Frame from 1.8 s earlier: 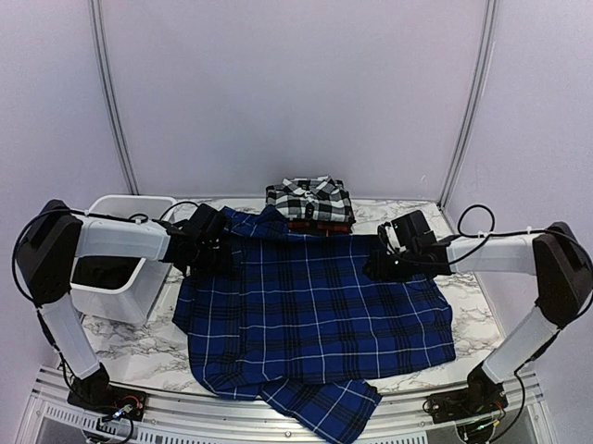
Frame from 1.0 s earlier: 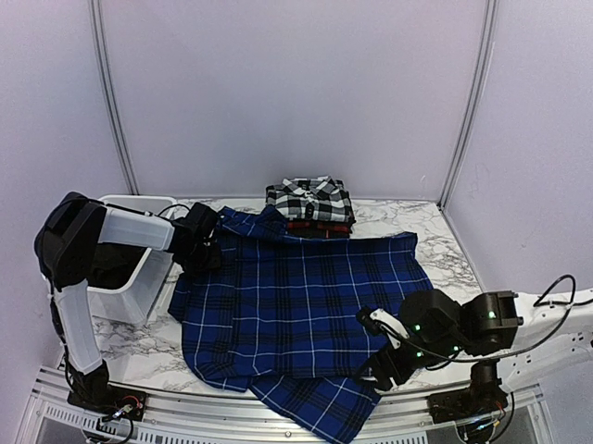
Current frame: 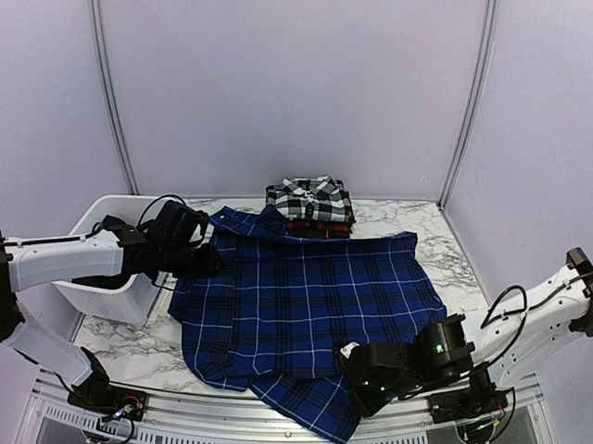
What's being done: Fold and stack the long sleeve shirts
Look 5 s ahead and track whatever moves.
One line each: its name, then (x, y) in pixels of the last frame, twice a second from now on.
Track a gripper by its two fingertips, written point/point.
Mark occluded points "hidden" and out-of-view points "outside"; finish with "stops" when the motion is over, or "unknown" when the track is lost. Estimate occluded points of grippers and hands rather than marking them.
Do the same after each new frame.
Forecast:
blue plaid shirt: (301, 312) (301, 300) (300, 289) (301, 286) (302, 285) stops
robot's left gripper: (211, 266)/(224, 265) (217, 271)/(230, 271) (241, 294)/(254, 296) (234, 307)/(248, 309) (218, 306)/(233, 308) (211, 310)/(229, 312) (253, 276)/(275, 280) (272, 267)/(277, 268) (258, 240)/(258, 240) (251, 233)/(251, 233) (245, 227)/(245, 227)
robot's right gripper: (350, 398)/(350, 398) (324, 296)/(324, 296) (314, 270)/(314, 270) (319, 262)/(319, 262) (308, 229)/(308, 229) (302, 236)/(302, 236) (291, 233)/(291, 233) (290, 222)/(290, 222) (319, 236)/(337, 238) (400, 285)/(419, 288) (423, 321)/(438, 322)

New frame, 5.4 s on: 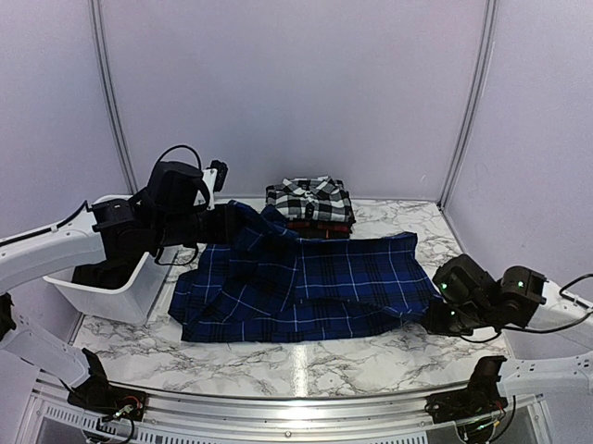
robot's left gripper: (242, 221)/(242, 221) (238, 221)/(238, 221) (238, 220)/(238, 220) (239, 223)/(239, 223) (248, 226)/(248, 226) (279, 246)/(279, 246) (289, 249)/(289, 249) (290, 247)/(290, 247) (292, 245)/(292, 245) (293, 246)/(293, 246) (292, 253)/(292, 253)
robot's right gripper: (422, 321)/(432, 322) (425, 295)/(425, 295) (411, 273)/(414, 273) (384, 258)/(397, 258) (393, 311)/(405, 312) (341, 263)/(358, 261) (288, 262)/(307, 255) (291, 267)/(317, 259) (322, 252)/(341, 256) (326, 249)/(345, 251) (327, 247)/(338, 269)

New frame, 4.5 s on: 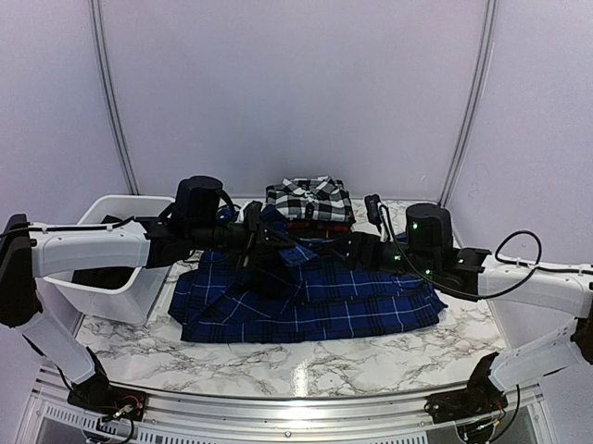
robot's left gripper: (293, 246)/(293, 246) (292, 255)/(292, 255) (306, 261)/(306, 261) (308, 269)/(308, 269) (287, 293)/(294, 289) (247, 285)/(258, 280) (237, 299)/(245, 296) (228, 304)/(229, 303) (219, 309)/(220, 309) (232, 290)/(233, 290) (262, 306)/(262, 306)
robot's right gripper: (326, 247)/(345, 251) (328, 248)/(338, 271) (328, 246)/(329, 277) (319, 260)/(319, 275) (321, 250)/(321, 250) (356, 273)/(356, 273) (389, 280)/(389, 280) (411, 297)/(411, 297) (412, 294)/(423, 298) (383, 273)/(394, 276) (367, 290)/(375, 293)

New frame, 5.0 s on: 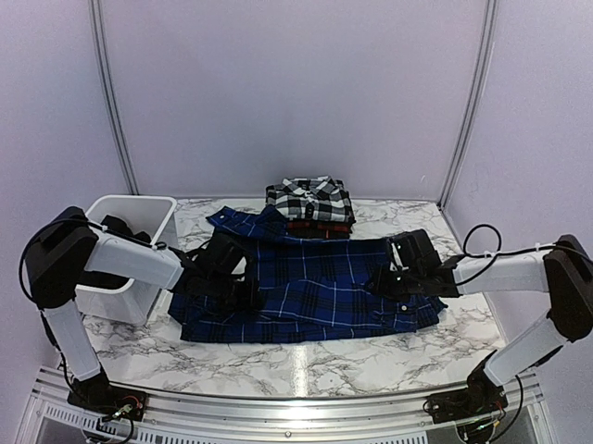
blue plaid shirt: (305, 285) (302, 289) (287, 303) (286, 303) (290, 307) (291, 310) stops
robot's left gripper: (262, 305)/(262, 305) (257, 314)/(257, 314) (230, 336)/(230, 336) (226, 333)/(226, 333) (227, 332)/(227, 332) (221, 345)/(222, 345) (221, 314)/(228, 313) (235, 228)/(247, 226) (247, 226)/(258, 225) (256, 223)/(256, 223) (249, 204)/(249, 204)
robot's right gripper: (366, 286)/(374, 289) (387, 310)/(395, 314) (397, 330)/(404, 336) (382, 305)/(382, 305) (395, 333)/(395, 333) (410, 357)/(410, 357) (404, 291)/(412, 296) (403, 254)/(412, 259) (409, 239)/(420, 245) (405, 245)/(416, 251) (403, 254)/(417, 261)

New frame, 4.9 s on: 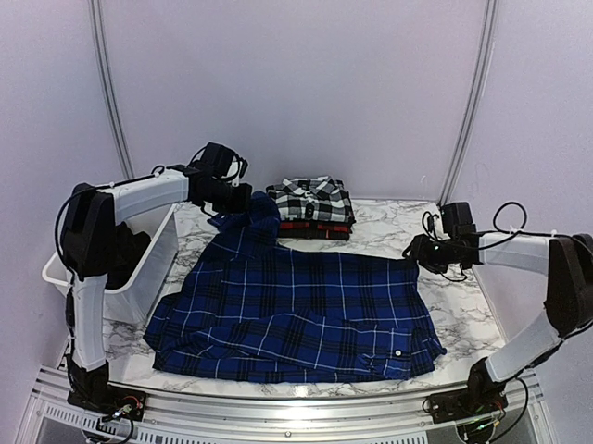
robot's left gripper: (250, 206)/(250, 206) (243, 214)/(243, 214) (233, 287)/(233, 287) (232, 289)/(232, 289) (232, 289)/(232, 289) (240, 243)/(240, 243) (241, 211)/(241, 211) (234, 241)/(234, 241) (239, 266)/(239, 266) stops
robot's right gripper: (404, 253)/(418, 260) (406, 258)/(406, 258) (401, 287)/(407, 289) (401, 266)/(414, 269) (395, 276)/(402, 277) (398, 251)/(398, 251) (406, 250)/(406, 250) (404, 252)/(411, 254) (407, 267)/(422, 270) (405, 268)/(418, 272) (410, 265)/(414, 266)

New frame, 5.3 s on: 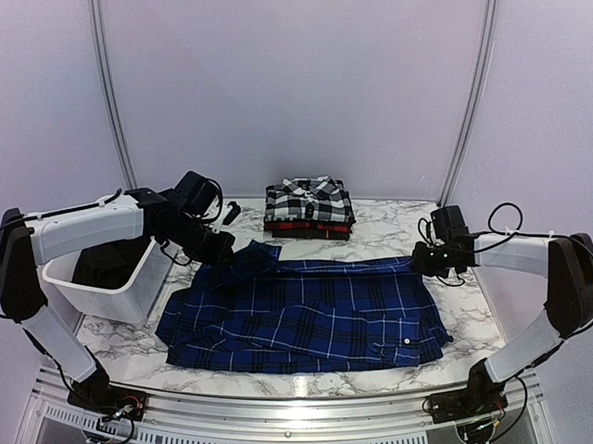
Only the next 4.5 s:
robot's left gripper: (235, 262)/(235, 262) (227, 288)/(227, 288) (220, 290)/(220, 290) (217, 306)/(218, 306) (214, 309)/(227, 314) (214, 256)/(233, 257) (242, 254)/(260, 255) (255, 263)/(268, 263) (266, 255)/(266, 255) (266, 228)/(266, 228)
robot's right gripper: (415, 265)/(415, 265) (421, 298)/(421, 298) (423, 298)/(423, 298) (422, 302)/(430, 305) (373, 266)/(384, 268) (299, 278)/(308, 277) (296, 289)/(306, 288) (300, 259)/(312, 259) (307, 256)/(319, 256) (305, 238)/(322, 235)

